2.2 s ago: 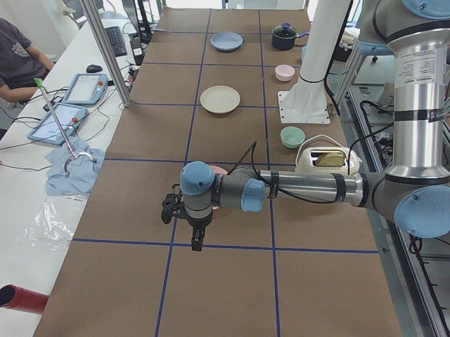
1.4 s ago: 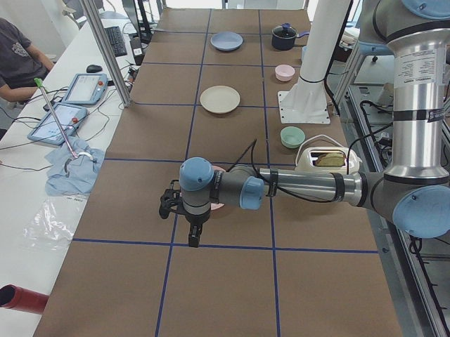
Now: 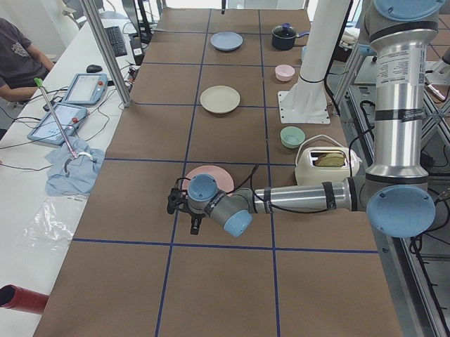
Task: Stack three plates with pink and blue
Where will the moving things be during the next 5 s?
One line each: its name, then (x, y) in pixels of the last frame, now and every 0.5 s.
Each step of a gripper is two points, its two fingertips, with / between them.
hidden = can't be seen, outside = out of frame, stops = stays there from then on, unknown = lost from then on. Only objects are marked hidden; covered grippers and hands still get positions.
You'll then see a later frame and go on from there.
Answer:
pink plate: (208, 187) (212, 186) (216, 184) (215, 177) (210, 164) (205, 150) (201, 140) (198, 131) (196, 125) (197, 122) (200, 112)
robot's left gripper: (195, 228)/(199, 206) (211, 220)/(213, 202) (215, 211)/(216, 205) (218, 203)/(218, 201) (219, 198)/(219, 196) (211, 178)/(211, 177) (201, 152)/(201, 151) (200, 146)/(200, 145) (200, 146)/(200, 145) (200, 145)/(200, 144) (203, 133)/(203, 132)
robot's right gripper: (223, 16)/(223, 12) (222, 19)/(223, 16) (222, 20)/(222, 16) (222, 21)/(222, 17) (221, 21)/(221, 18) (220, 28)/(220, 23) (220, 42)/(220, 37) (224, 43)/(224, 38) (225, 41)/(225, 36) (225, 39)/(225, 37) (225, 37)/(225, 36)

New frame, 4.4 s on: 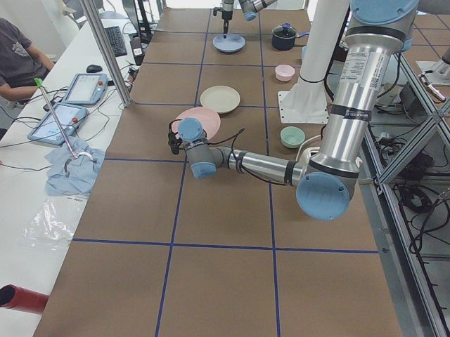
pink plate: (196, 124) (199, 114) (202, 104) (208, 96) (215, 93) (218, 96) stops
blue plate: (229, 43) (226, 41) (223, 40) (219, 37) (214, 35) (210, 34) (208, 42) (211, 59) (217, 76) (220, 86) (222, 93)
robot's left gripper: (200, 146)/(200, 144) (202, 136)/(202, 134) (209, 119)/(208, 117) (217, 108)/(217, 107) (224, 108)/(223, 107) (226, 110)/(224, 103) (219, 114)/(216, 98) (207, 131)/(208, 114) (196, 147)/(201, 131) stops
robot's right gripper: (225, 40)/(225, 36) (225, 37)/(225, 37) (223, 33)/(223, 32) (219, 30)/(219, 30) (217, 28)/(217, 28) (214, 27)/(214, 27) (210, 34)/(210, 34) (213, 50)/(213, 50) (221, 68)/(221, 67) (225, 78)/(225, 78) (222, 81)/(223, 79)

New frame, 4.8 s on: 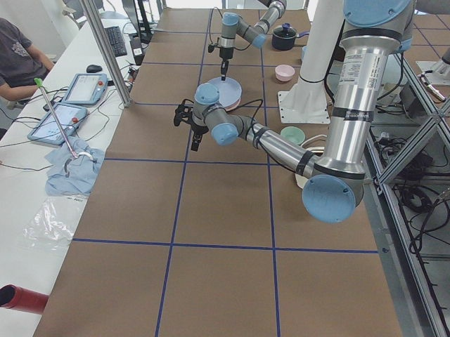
robot's left gripper: (195, 149)/(200, 133) (193, 150)/(198, 133) (182, 162)/(190, 146) (165, 192)/(177, 175) (160, 229)/(177, 210) (164, 246)/(181, 226) (183, 242)/(196, 220) (195, 242)/(205, 218) (199, 246)/(208, 222) stops
robot's right gripper: (223, 81)/(224, 81) (219, 75)/(221, 72) (212, 54)/(213, 48) (215, 26)/(211, 18) (223, 13)/(218, 6) (227, 12)/(223, 5) (229, 10)/(226, 4) (229, 9)/(227, 3) (229, 6)/(228, 1) (225, 4)/outside (225, 4)/outside

